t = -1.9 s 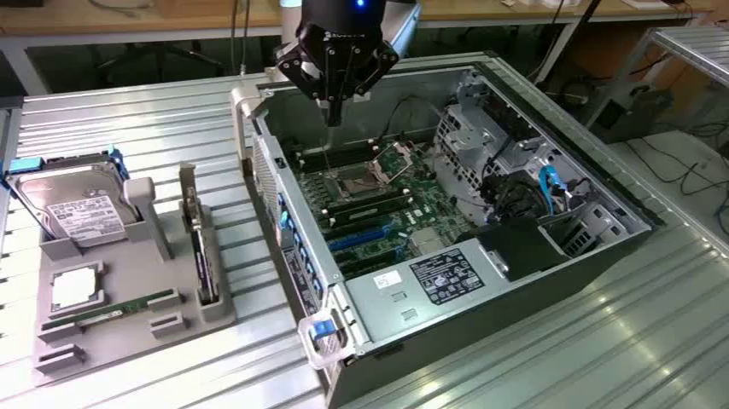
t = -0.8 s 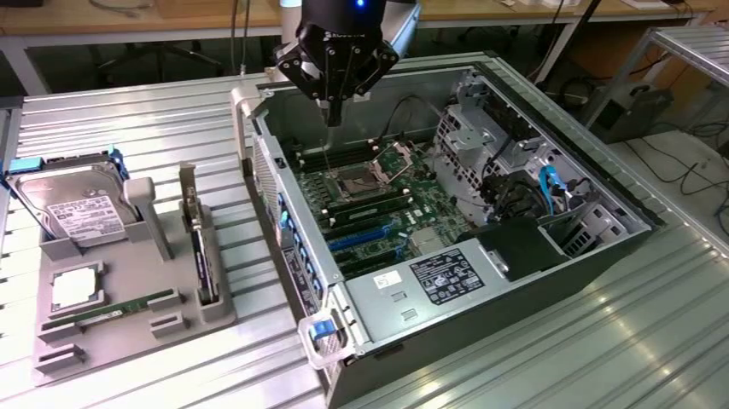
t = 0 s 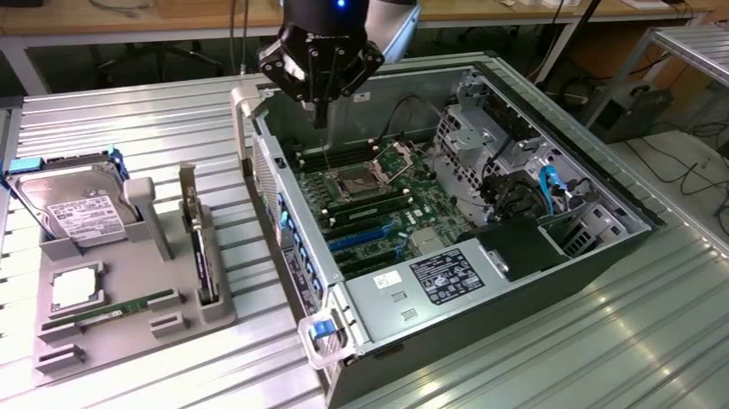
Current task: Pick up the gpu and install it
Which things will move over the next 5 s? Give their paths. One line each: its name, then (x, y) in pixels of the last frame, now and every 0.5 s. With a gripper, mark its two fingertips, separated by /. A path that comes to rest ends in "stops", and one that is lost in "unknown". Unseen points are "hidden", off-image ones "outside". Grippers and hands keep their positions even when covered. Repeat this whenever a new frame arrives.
gripper: (318, 124)/(317, 125) (297, 129)/(297, 129) (274, 135)/(274, 135) (247, 144)/(246, 144) (233, 153)/(233, 153) (219, 162)/(218, 162) (211, 167)/(210, 167) (203, 171)/(203, 171) (192, 179)/(192, 180) (180, 187)/(180, 187) (180, 187)/(180, 187)

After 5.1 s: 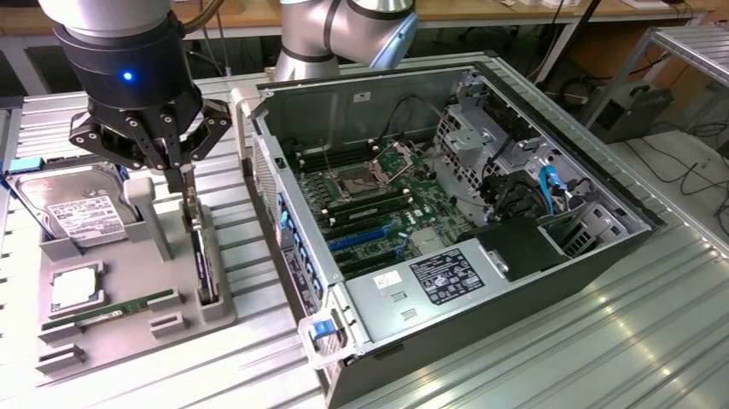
gripper: (180, 187)/(180, 187) (180, 187)/(180, 187) (184, 187)/(176, 188) (197, 188)/(164, 193) (199, 197)/(166, 203) (202, 208)/(169, 214) (204, 215)/(172, 221) (205, 221)/(175, 227) (208, 228)/(178, 234) (209, 233)/(180, 240) (211, 239)/(183, 245)

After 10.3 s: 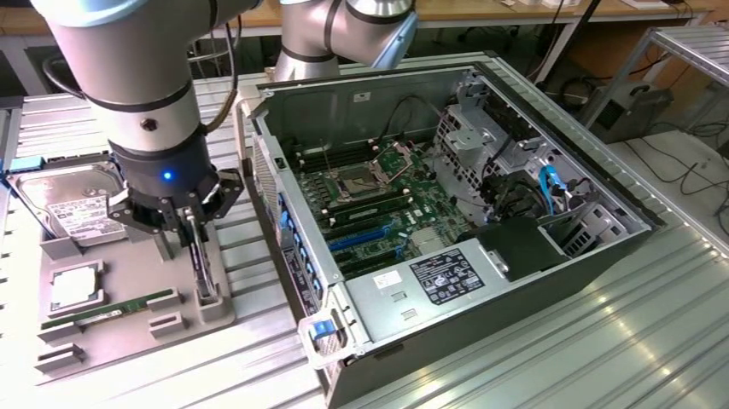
graphics card: (198, 244) (193, 234) (189, 224) (184, 208) (183, 193) (200, 182) (218, 170) (235, 159) (266, 155) (302, 150) (326, 148)
gripper: (203, 239)/(189, 243) (200, 228)/(185, 232) (195, 214)/(180, 218) (191, 200)/(175, 204) (188, 187)/(171, 191) (193, 174)/(174, 178) (213, 157)/(194, 160) (238, 141)/(219, 144) (271, 135)/(252, 138) (300, 132)/(283, 135) (329, 127)/(313, 130)

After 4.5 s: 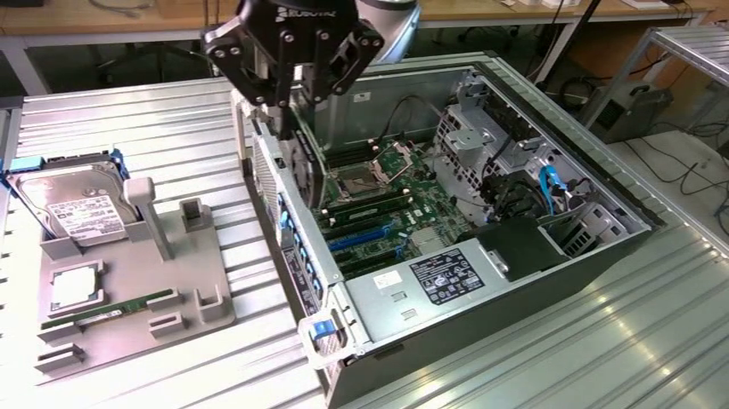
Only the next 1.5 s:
graphics card: (302, 150) (326, 148) (349, 146) (363, 144)
gripper: (300, 132)/(283, 135) (329, 127)/(313, 130) (356, 126)/(340, 129) (374, 127)/(360, 130)

